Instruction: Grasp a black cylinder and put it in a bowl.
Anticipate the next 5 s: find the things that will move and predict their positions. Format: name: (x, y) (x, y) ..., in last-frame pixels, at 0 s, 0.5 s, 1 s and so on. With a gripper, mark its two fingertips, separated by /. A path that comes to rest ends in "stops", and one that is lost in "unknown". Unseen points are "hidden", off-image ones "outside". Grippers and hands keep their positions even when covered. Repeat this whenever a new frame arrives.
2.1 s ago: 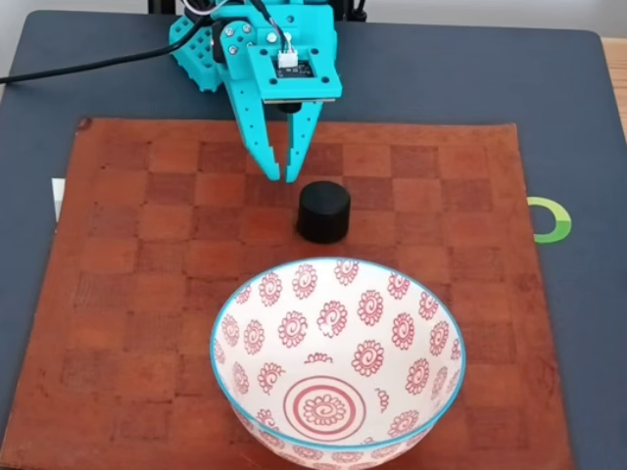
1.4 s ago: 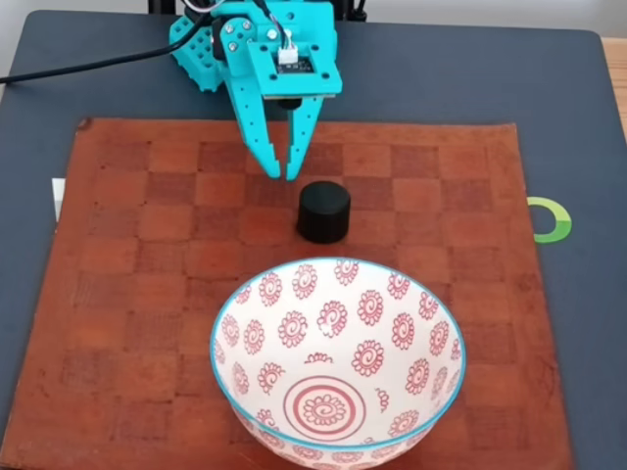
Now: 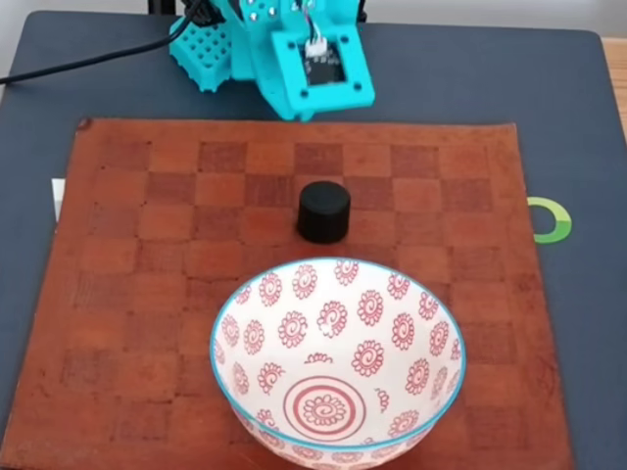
black cylinder: (324, 211) (324, 211) (324, 211) (324, 211) (324, 211) (324, 211) (316, 194) (283, 128) (278, 119) (300, 193) (323, 268)
turquoise gripper: (288, 118)/(306, 119) (267, 158)/(343, 140) (283, 208)/(366, 185) (282, 220)/(363, 198) (284, 227)/(360, 205) (293, 224)/(355, 203) (288, 205)/(345, 187) (253, 139)/(311, 125) (246, 133)/(308, 118) (269, 209)/(330, 188) (292, 285)/(351, 259)

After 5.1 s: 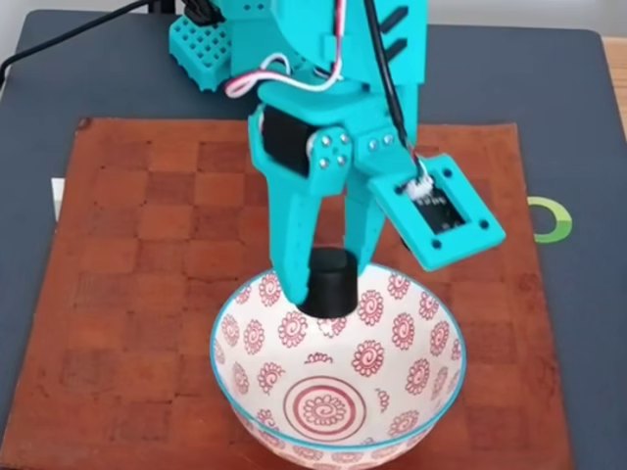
black cylinder: (327, 283) (342, 355) (356, 395) (354, 404) (354, 402) stops
turquoise gripper: (297, 301)/(356, 273) (301, 334)/(343, 316) (297, 298)/(317, 293) (275, 211)/(291, 210) (268, 159)/(284, 160) (269, 141)/(285, 143) (269, 136)/(285, 139) (270, 151)/(285, 154) (270, 169)/(285, 171) (269, 179)/(284, 182) (268, 179)/(284, 182)

